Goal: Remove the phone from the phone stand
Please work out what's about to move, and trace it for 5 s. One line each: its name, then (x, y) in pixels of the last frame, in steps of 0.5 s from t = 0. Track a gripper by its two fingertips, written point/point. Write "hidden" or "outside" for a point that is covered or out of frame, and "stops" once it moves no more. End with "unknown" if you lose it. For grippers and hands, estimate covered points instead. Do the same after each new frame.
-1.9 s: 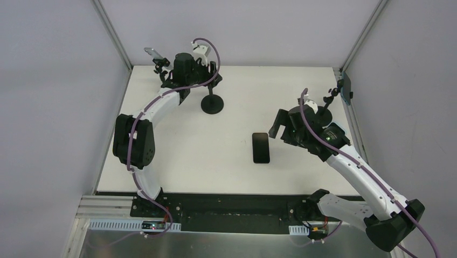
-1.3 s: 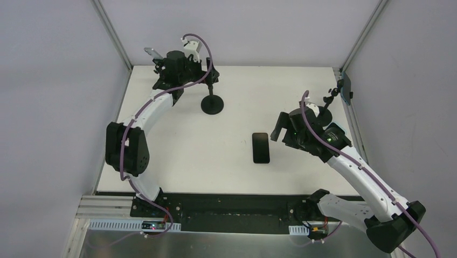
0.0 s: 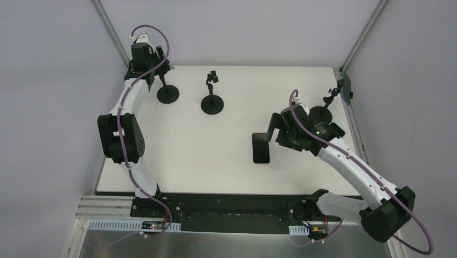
black round-base phone stand: (166, 83) (166, 83) (166, 83) (171, 88) (187, 108) (207, 141) (219, 163) (220, 167) stops
silver-backed phone: (160, 59) (160, 59) (161, 59) (168, 64) (186, 86) (209, 120) (225, 143) (227, 150) stops
robot's left gripper: (153, 67)/(166, 63) (153, 68)/(164, 66) (160, 69)/(166, 68) (165, 69)/(169, 68) (186, 92)/(190, 93) (204, 124)/(208, 127) (223, 152)/(224, 157) (223, 145)/(224, 161) (215, 145)/(220, 163) (207, 145)/(215, 160) (205, 146)/(215, 159)
robot's right gripper: (266, 137)/(287, 144) (265, 138)/(285, 144) (264, 139)/(285, 145) (264, 136)/(284, 142) (265, 136)/(285, 141) (262, 142)/(280, 144) (258, 146)/(274, 146) (259, 147)/(274, 148) (256, 147)/(272, 148) (251, 145)/(266, 147) (235, 158)/(243, 146)

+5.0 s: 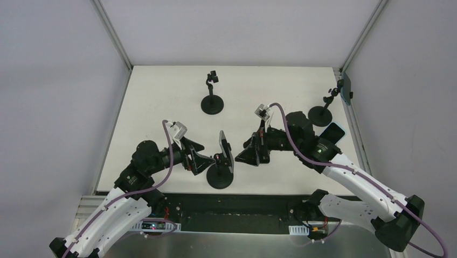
black round-base phone stand: (221, 169) (221, 169) (221, 169) (221, 169) (221, 168) (222, 167) (220, 165) (217, 163) (215, 161) stops
silver-backed phone: (226, 151) (226, 151) (226, 151) (226, 151) (227, 150) (228, 148) (227, 146) (226, 143) (225, 141) stops
robot's left gripper: (205, 146)/(215, 159) (211, 150)/(218, 169) (217, 147)/(222, 165) (222, 151)/(225, 165) (226, 157)/(226, 160) (228, 156)/(229, 161) (225, 147)/(229, 165) (223, 142)/(226, 165) (228, 138)/(231, 159) (231, 138)/(233, 159) (226, 135)/(232, 156)
robot's right gripper: (235, 158)/(243, 146) (228, 154)/(232, 139) (223, 152)/(227, 138) (218, 154)/(221, 141) (218, 155)/(221, 142) (223, 158)/(222, 141) (221, 156)/(222, 138) (216, 147)/(226, 134) (214, 145)/(229, 135) stops

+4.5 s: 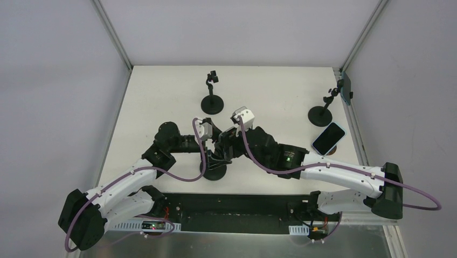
robot's left gripper: (231, 138)/(233, 159) (227, 135)/(232, 156) (225, 134)/(231, 155) (222, 135)/(227, 156) (227, 138)/(230, 157) (230, 139)/(232, 158) (231, 141)/(233, 156) (231, 143)/(232, 158) stops

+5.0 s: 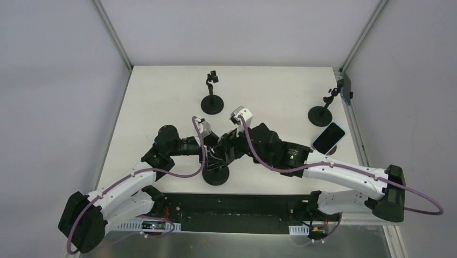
black round-base phone stand: (216, 165) (215, 164) (224, 165) (237, 168) (238, 173) (239, 183) (239, 191) (234, 170) (228, 147) stops
silver-backed phone: (226, 144) (225, 140) (229, 139) (236, 139) (239, 145) (244, 152) (248, 157) hidden hidden hidden (235, 125)
robot's left gripper: (228, 144)/(230, 159) (227, 143)/(230, 158) (229, 143)/(233, 158) (232, 153)/(234, 167) (234, 160)/(234, 171) (234, 167)/(234, 167) (231, 155)/(231, 175) (211, 140)/(221, 161) (203, 139)/(216, 157) stops
robot's right gripper: (215, 147)/(228, 137) (215, 142)/(227, 132) (216, 139)/(226, 128) (223, 141)/(231, 129) (225, 148)/(232, 138) (236, 148)/(236, 148) (240, 148)/(241, 147) (237, 116)/(238, 116) (230, 113)/(239, 113) (225, 117)/(246, 116) (248, 140)/(261, 126)

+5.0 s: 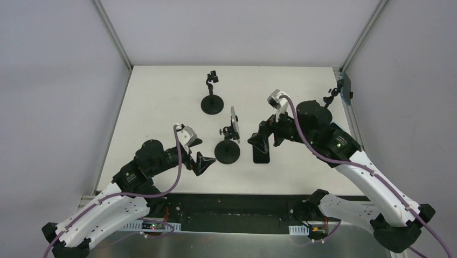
black round-base phone stand: (227, 145) (227, 145) (227, 145) (227, 145) (227, 145) (222, 150) (219, 161) (218, 163) (217, 162) (207, 138) (191, 108)
silver-backed phone: (235, 125) (235, 125) (235, 125) (235, 125) (235, 125) (228, 129) (224, 144) (222, 145) (222, 143) (218, 137) (188, 125)
robot's left gripper: (203, 140)/(216, 158) (200, 143)/(213, 161) (199, 143)/(212, 162) (199, 143)/(212, 162) (199, 144)/(212, 163) (199, 142)/(212, 160) (211, 142)/(221, 163) (221, 142)/(229, 163) (221, 140)/(229, 162) (195, 134)/(212, 145) (169, 127)/(190, 130)
robot's right gripper: (248, 141)/(261, 127) (243, 141)/(244, 123) (236, 131)/(236, 112) (232, 128)/(231, 109) (229, 124)/(228, 113) (218, 133)/(223, 118) (213, 147)/(220, 132) (212, 148)/(220, 134) (212, 148)/(220, 133) (214, 137)/(225, 125) (222, 128)/(222, 128)

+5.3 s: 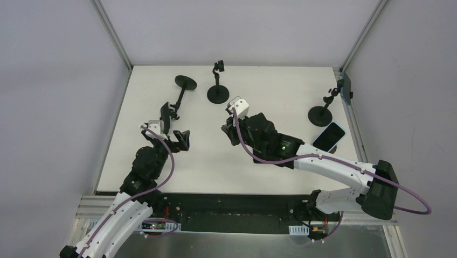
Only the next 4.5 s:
black round-base phone stand: (181, 94) (181, 94) (181, 94) (182, 94) (182, 94) (182, 94) (182, 94) (183, 94) (190, 99) (206, 117)
silver-backed phone: (166, 118) (166, 118) (166, 118) (170, 118) (170, 118) (170, 118) (170, 118) (168, 117) (181, 125) (204, 145)
robot's left gripper: (167, 128)/(187, 129) (132, 136)/(152, 127) (143, 134)/(163, 128) (147, 130)/(166, 125) stops
robot's right gripper: (222, 127)/(222, 127) (224, 138)/(229, 135) (215, 137)/(225, 134) (209, 116)/(220, 119) (189, 100)/(199, 106) (184, 104)/(192, 110) (179, 100)/(186, 106) (181, 102)/(181, 102) (189, 106)/(190, 106) (207, 124)/(208, 124)

